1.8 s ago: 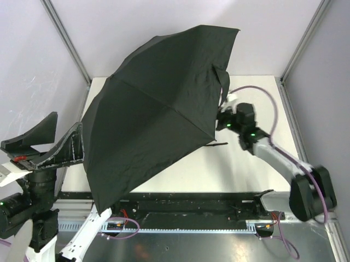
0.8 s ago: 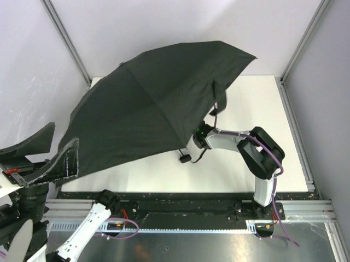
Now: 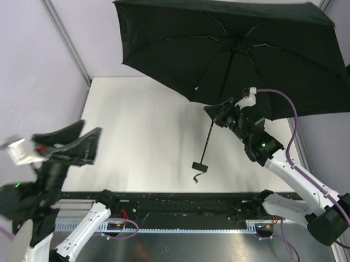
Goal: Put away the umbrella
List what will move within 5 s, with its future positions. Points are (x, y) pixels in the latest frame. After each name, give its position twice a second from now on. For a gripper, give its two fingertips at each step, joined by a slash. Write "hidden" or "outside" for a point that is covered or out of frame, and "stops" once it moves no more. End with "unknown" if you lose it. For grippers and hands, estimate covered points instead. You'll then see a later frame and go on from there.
black umbrella: (235, 65) (234, 70) (232, 71) (235, 76) (229, 76) (223, 76) (220, 77) (227, 77) (231, 77) stops
robot's left gripper: (85, 118)/(100, 125) (192, 149)/(202, 154) (215, 151)/(219, 154) (211, 152)/(211, 152) (199, 151)/(199, 151) (194, 147)/(208, 155) (204, 157)/(205, 158) (201, 157)/(201, 157) (205, 161)/(205, 161) (206, 162)/(206, 163) (205, 159)/(205, 159)
robot's right gripper: (206, 107)/(206, 107) (204, 114)/(204, 114) (207, 119)/(208, 119) (206, 118)/(209, 119) (203, 110)/(204, 110) (198, 107)/(198, 108) (199, 106)/(201, 107) (218, 82)/(219, 89) (234, 68)/(231, 76) (236, 64)/(232, 69) (234, 67)/(232, 68)

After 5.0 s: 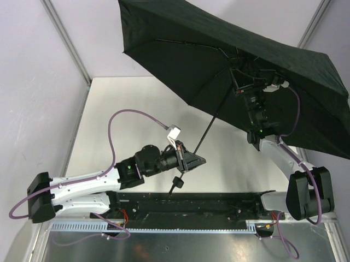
black umbrella: (234, 76) (228, 83) (223, 82) (213, 88) (200, 103) (213, 95) (217, 93) (217, 96) (212, 102) (209, 105) (212, 105)
robot's left gripper: (205, 159)/(205, 159) (199, 167)/(199, 167) (199, 155)/(204, 157) (199, 160)/(199, 160) (195, 134)/(195, 134) (190, 134)/(198, 137) (166, 130)/(177, 136) (160, 104)/(175, 100) (186, 109)/(187, 109) (172, 126)/(185, 127) (161, 136)/(170, 136)
robot's right gripper: (233, 67)/(232, 68) (214, 87)/(214, 89) (212, 87)/(212, 89) (217, 71)/(216, 72) (179, 115)/(180, 115) (193, 108)/(193, 109) (199, 107)/(199, 109) (191, 116)/(191, 117) (188, 117)/(188, 118) (186, 125)/(187, 126) (191, 122)/(191, 123)

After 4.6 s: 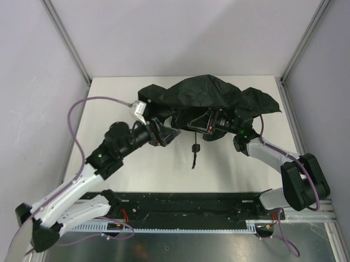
black umbrella: (208, 105) (212, 105) (214, 104) (219, 103) (224, 103) (224, 108) (217, 118) (209, 127) (204, 130) (198, 128) (185, 118)
robot's left gripper: (167, 127)/(180, 130) (162, 143)/(171, 142) (173, 125)/(185, 122) (197, 122)/(201, 122) (178, 142)/(186, 145) (145, 136)/(152, 150) (161, 112)/(175, 117) (167, 129)/(181, 136) (179, 124)/(191, 129) (187, 122)/(188, 122) (164, 108)/(165, 109)
robot's right gripper: (188, 123)/(189, 125) (191, 121)/(191, 122) (190, 121)/(189, 123) (186, 120)/(186, 122) (192, 121)/(193, 122) (200, 123)/(202, 121) (189, 146)/(190, 142) (186, 145)/(187, 141) (184, 147)/(184, 143) (184, 148)/(187, 141) (195, 157)/(205, 147)

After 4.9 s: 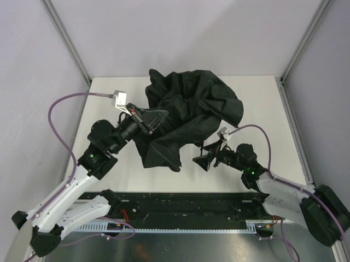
black umbrella: (186, 117) (177, 124) (172, 127) (173, 125) (172, 127) (172, 131) (168, 131) (165, 131) (165, 134) (168, 138) (169, 137)
robot's left gripper: (166, 109)/(167, 110) (160, 116)/(162, 117) (160, 119)/(162, 119) (159, 117)/(160, 117) (156, 122)/(157, 123) (157, 123)/(159, 123) (153, 120)/(154, 120) (151, 117)/(152, 117) (152, 127)/(154, 127) (161, 135)/(162, 136) (160, 139)/(161, 140)
robot's right gripper: (193, 158)/(203, 147) (209, 146)/(213, 142) (171, 162)/(176, 153) (156, 181)/(157, 178) (197, 144)/(200, 140) (181, 143)/(191, 145) (179, 150)/(179, 150) (169, 183)/(170, 182) (207, 151)/(209, 150) (165, 158)/(165, 158) (196, 168)/(202, 157)

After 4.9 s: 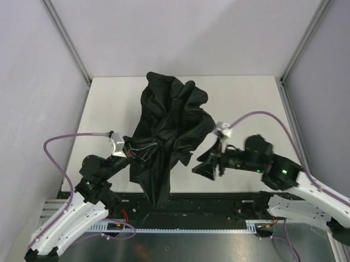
black umbrella: (168, 136) (172, 138) (172, 142) (173, 146) (175, 150) (179, 151) (180, 153) (177, 156) (179, 151) (178, 147) (175, 149)
robot's left gripper: (159, 138)/(160, 140) (163, 143)/(164, 144) (168, 145)/(168, 146) (169, 142)/(170, 144) (173, 142)/(173, 143) (179, 139)/(180, 140) (177, 144)/(177, 146) (179, 147)/(179, 149) (175, 135)/(175, 136) (172, 131)/(173, 132) (173, 134)/(173, 135)
robot's right gripper: (191, 169)/(196, 159) (200, 150)/(210, 144) (182, 142)/(183, 142) (212, 132)/(219, 129) (196, 112)/(198, 111) (180, 123)/(186, 120) (209, 140)/(216, 126) (179, 166)/(182, 150) (191, 153)/(203, 139) (195, 150)/(210, 136) (186, 154)/(201, 138)

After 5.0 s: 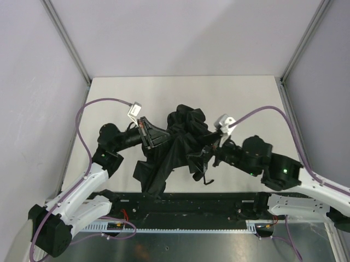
black umbrella: (174, 149) (173, 152) (170, 159) (168, 167) (172, 166) (190, 149) (198, 144) (200, 149) (201, 154) (203, 151) (199, 141)
robot's left gripper: (173, 134)/(173, 134) (174, 143)/(174, 145) (179, 153)/(179, 155) (182, 160)/(182, 162) (183, 151)/(181, 166) (135, 109)/(148, 121) (169, 124)/(185, 132) (177, 135)/(177, 135) (170, 137)/(174, 143) (164, 138)/(168, 142) (145, 126)/(161, 132)
robot's right gripper: (187, 154)/(201, 138) (180, 154)/(188, 137) (171, 163)/(172, 143) (170, 173)/(165, 161) (173, 170)/(170, 160) (192, 141)/(197, 137) (203, 126)/(209, 125) (205, 140)/(208, 137) (207, 150)/(206, 146) (208, 149)/(207, 144) (208, 129)/(211, 126)

